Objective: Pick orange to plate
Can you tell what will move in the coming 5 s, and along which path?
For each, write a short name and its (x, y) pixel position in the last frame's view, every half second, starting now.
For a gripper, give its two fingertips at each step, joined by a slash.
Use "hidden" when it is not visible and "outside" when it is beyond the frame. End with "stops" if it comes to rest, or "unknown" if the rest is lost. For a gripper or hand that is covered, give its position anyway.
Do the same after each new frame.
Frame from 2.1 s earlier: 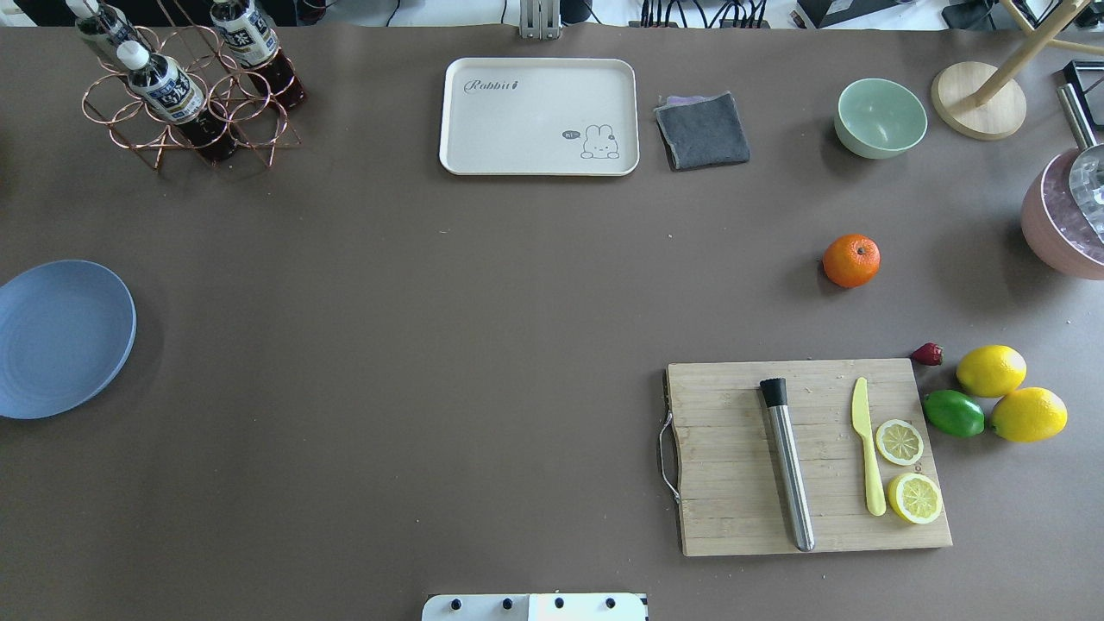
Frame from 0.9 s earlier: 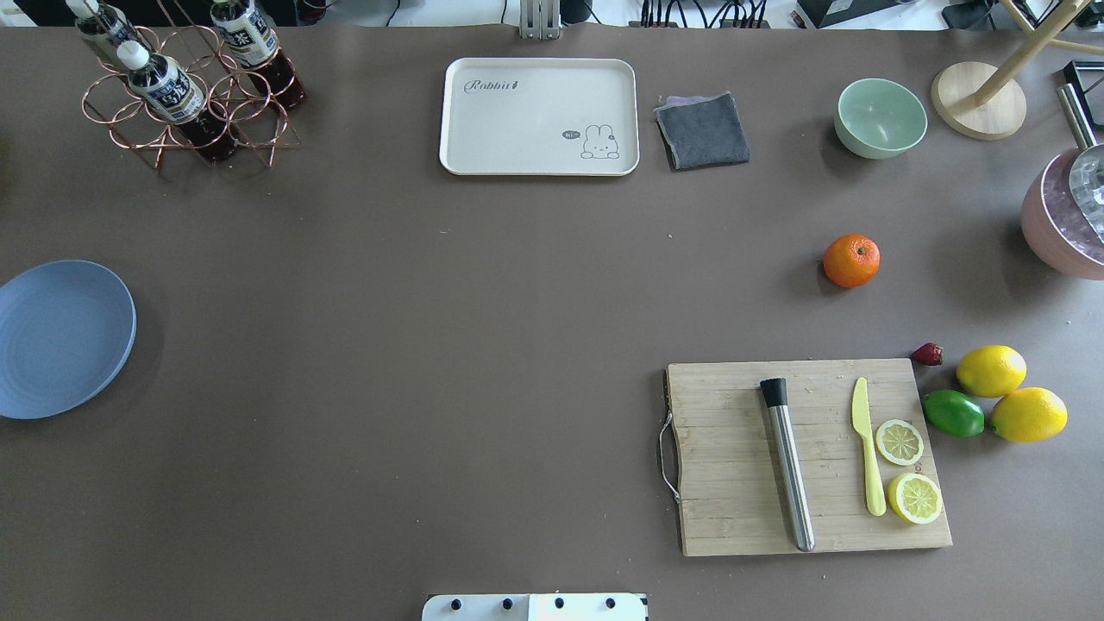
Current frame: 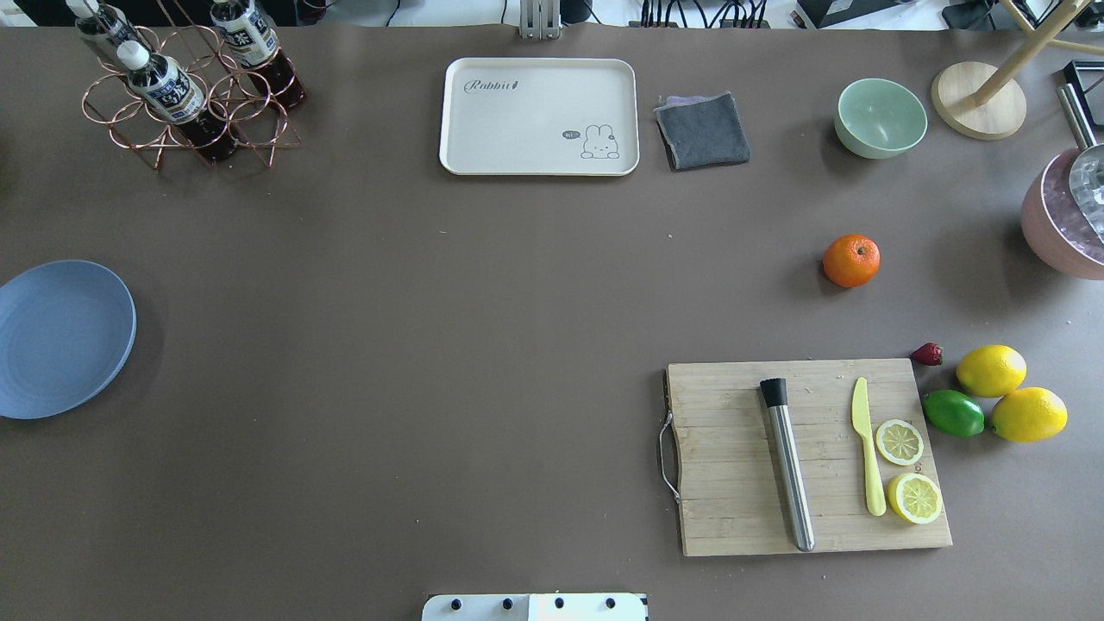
blue plate: (50, 340) (50, 340) (50, 340) (50, 340) (53, 340) (94, 342) (223, 273) (402, 272) (491, 306) (531, 317) (531, 317)
left gripper: outside outside outside (3, 323)/(0, 331) outside (28, 314)/(25, 321) (151, 265)/(148, 272) (326, 268)/(322, 274) (417, 298)/(413, 303) (448, 300)/(444, 306) (357, 255)/(356, 263)

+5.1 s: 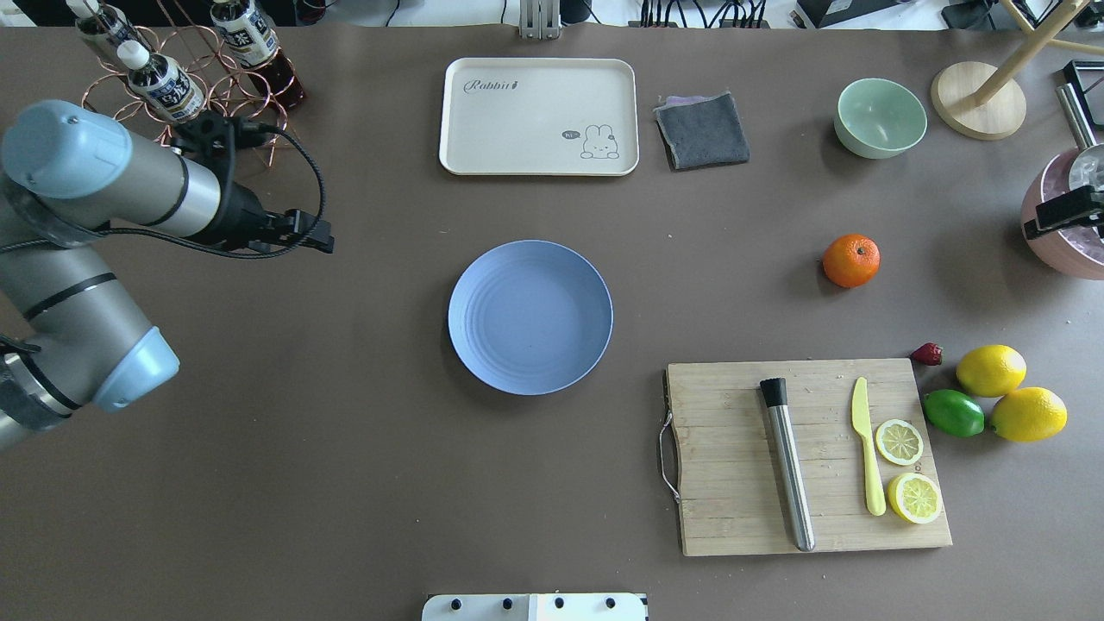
orange: (850, 260) (850, 260) (850, 260) (850, 260) (850, 260) (847, 259) (843, 258) (779, 239) (623, 278) (547, 314) (536, 321)
right gripper: (1026, 233)/(1099, 233) (945, 229)/(1015, 228) (879, 223)/(948, 224) (832, 229)/(901, 233) (821, 247)/(889, 249) (817, 253)/(882, 255) (813, 256)/(875, 256) (749, 236)/(809, 243) (593, 267)/(650, 286) (521, 304)/(575, 323) (508, 310)/(566, 330)

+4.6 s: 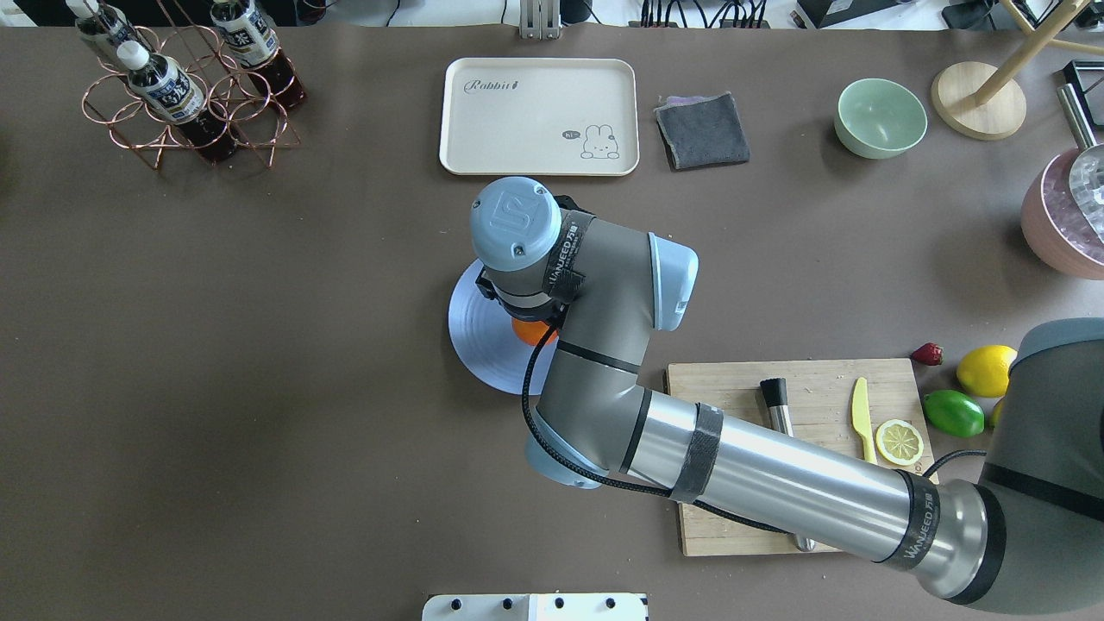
right gripper: (511, 309)/(564, 328) (508, 311)/(566, 331) (543, 291)/(607, 309) (676, 218)/(746, 228) (854, 159)/(927, 155) outside outside outside outside outside outside

